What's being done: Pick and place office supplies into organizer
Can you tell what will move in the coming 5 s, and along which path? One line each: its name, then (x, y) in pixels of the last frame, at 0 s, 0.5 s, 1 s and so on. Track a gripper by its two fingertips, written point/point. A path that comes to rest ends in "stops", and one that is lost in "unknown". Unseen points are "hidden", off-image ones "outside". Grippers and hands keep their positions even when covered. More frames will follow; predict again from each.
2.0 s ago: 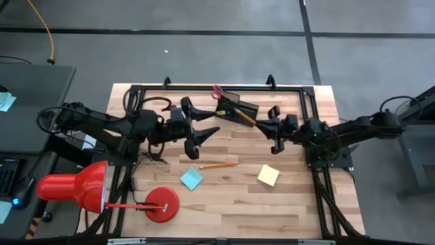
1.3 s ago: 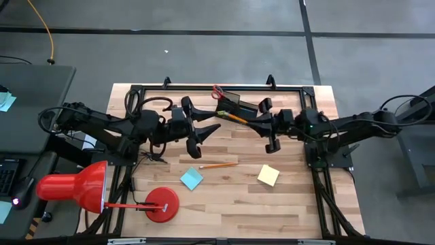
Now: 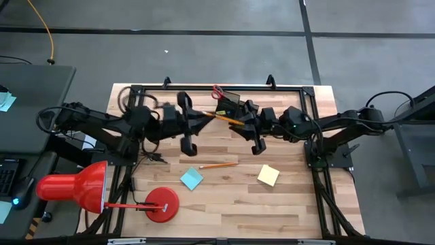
orange pen: (224, 118) (219, 96) (224, 86) (230, 89) (228, 93) stops
robot's left gripper: (216, 114)/(216, 115) (215, 93)/(215, 93) (223, 77)/(223, 78) (231, 83)/(231, 83) (228, 85)/(229, 86) (233, 87)/(234, 88) (232, 106)/(232, 107) (228, 104)/(228, 104) (227, 105)/(227, 105) (228, 108)/(228, 108) (228, 111)/(228, 111)
robot's right gripper: (231, 127)/(230, 124) (227, 159)/(225, 151) (239, 159)/(238, 154) (240, 142)/(241, 139) (240, 137)/(241, 134) (240, 137)/(241, 134) (243, 142)/(244, 139) (249, 146)/(249, 143) (243, 162)/(243, 155) (227, 172)/(226, 164) (230, 170)/(229, 163)

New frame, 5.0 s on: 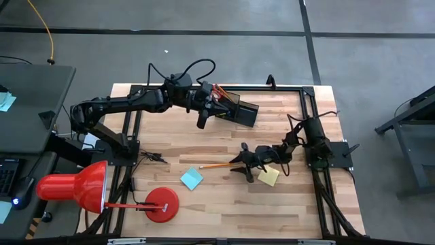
orange pencil: (219, 165) (219, 165) (219, 165) (219, 165) (219, 165) (220, 165) (220, 165) (220, 164) (219, 165) (220, 155) (225, 135)
robot's left gripper: (228, 111)/(228, 111) (229, 110)/(229, 110) (229, 110)/(229, 110) (230, 109)/(229, 109) (229, 108)/(229, 109) (229, 108)/(229, 109) (230, 108)/(230, 108) (230, 107)/(230, 107) (230, 107)/(230, 107) (230, 106)/(230, 106) (227, 90)/(227, 90)
robot's right gripper: (230, 170)/(229, 163) (229, 167)/(229, 162) (230, 171)/(229, 167) (229, 172)/(228, 166) (231, 173)/(230, 168) (233, 170)/(232, 165) (233, 168)/(233, 163) (229, 168)/(229, 164) (229, 169)/(229, 168) (228, 159)/(228, 159) (233, 140)/(233, 140)

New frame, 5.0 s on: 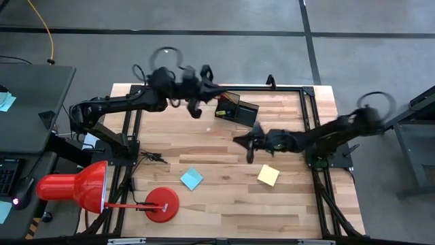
orange pencil: (225, 135) (248, 103) (249, 95) (231, 92) (227, 92) (224, 79) (224, 76) (228, 87) (227, 93) (226, 95) (225, 96)
robot's left gripper: (227, 90)/(227, 90) (223, 73)/(221, 80) (229, 79)/(229, 87) (231, 86)/(230, 94) (231, 91)/(231, 92) (226, 71)/(226, 72) (226, 74)/(226, 75) (231, 84)/(232, 84) (234, 91)/(235, 92) (233, 85)/(236, 89) (240, 89)/(239, 93)
robot's right gripper: (233, 140)/(233, 140) (259, 113)/(259, 113) (264, 105)/(264, 105) (242, 103)/(242, 103) (240, 103)/(240, 102) (238, 120)/(240, 114) (250, 118)/(252, 112) (250, 120)/(253, 115) (250, 120)/(253, 116) (251, 122)/(253, 117) (255, 131)/(258, 126)

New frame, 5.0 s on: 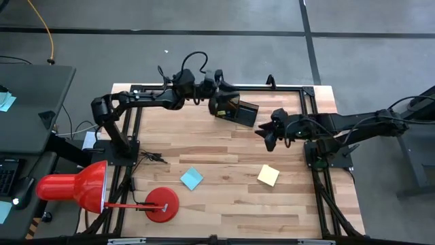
yellow sticky note pad: (268, 175) (268, 175) (268, 175) (268, 175) (267, 174) (266, 173) (264, 173) (257, 175) (251, 177) stops
robot's left gripper: (240, 89)/(239, 93) (242, 124)/(240, 127) (243, 130)/(242, 133) (244, 128)/(243, 130) (245, 126)/(244, 128) (244, 126)/(244, 128) (244, 127)/(244, 129) (244, 128)/(244, 129) (244, 128)/(243, 130) (239, 139)/(238, 140) (232, 156)/(231, 157)
robot's right gripper: (255, 131)/(258, 126) (266, 161)/(269, 159) (278, 181)/(281, 179) (273, 181)/(278, 180) (272, 175)/(277, 175) (269, 168)/(274, 169) (266, 167)/(271, 168) (262, 169)/(266, 170) (252, 161)/(252, 161) (253, 162)/(253, 162) (257, 171)/(259, 171)

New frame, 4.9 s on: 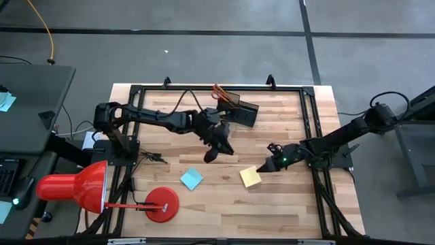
yellow sticky note pad: (251, 177) (251, 177) (251, 177) (251, 177) (251, 177) (252, 177) (251, 177) (250, 176) (248, 173) (245, 171) (244, 170)
robot's left gripper: (233, 154)/(232, 156) (229, 170)/(229, 171) (235, 180)/(235, 180) (237, 180)/(237, 180) (240, 178)/(240, 178) (241, 180)/(241, 180) (236, 182)/(236, 182) (231, 176)/(231, 177) (234, 178)/(234, 178) (228, 174)/(226, 178) (227, 165)/(227, 168)
robot's right gripper: (256, 171)/(257, 171) (260, 174)/(262, 174) (261, 173)/(264, 173) (261, 172)/(265, 173) (259, 172)/(264, 173) (253, 176)/(259, 176) (251, 178)/(253, 178) (249, 177)/(251, 177) (245, 172)/(245, 171) (244, 172)/(244, 172) (240, 169)/(241, 169)

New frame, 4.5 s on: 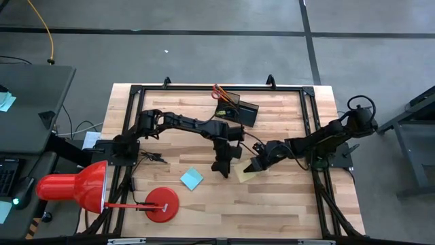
yellow sticky note pad: (245, 171) (244, 170) (242, 170) (239, 166) (234, 156) (231, 139) (231, 129) (231, 124) (230, 120) stops
robot's left gripper: (228, 174)/(226, 178) (227, 165)/(227, 168) (230, 166)/(230, 167) (234, 169)/(233, 169) (218, 171)/(218, 171) (224, 140)/(224, 140) (227, 123)/(227, 123) (227, 121)/(227, 121) stops
robot's right gripper: (244, 172)/(244, 172) (240, 169)/(241, 169) (239, 168)/(239, 168) (239, 168)/(239, 168) (239, 169)/(239, 169) (237, 164)/(238, 163) (238, 136)/(240, 136) (237, 130)/(239, 129) (238, 127)/(240, 125) (239, 120)/(240, 118) (238, 122)/(238, 121)

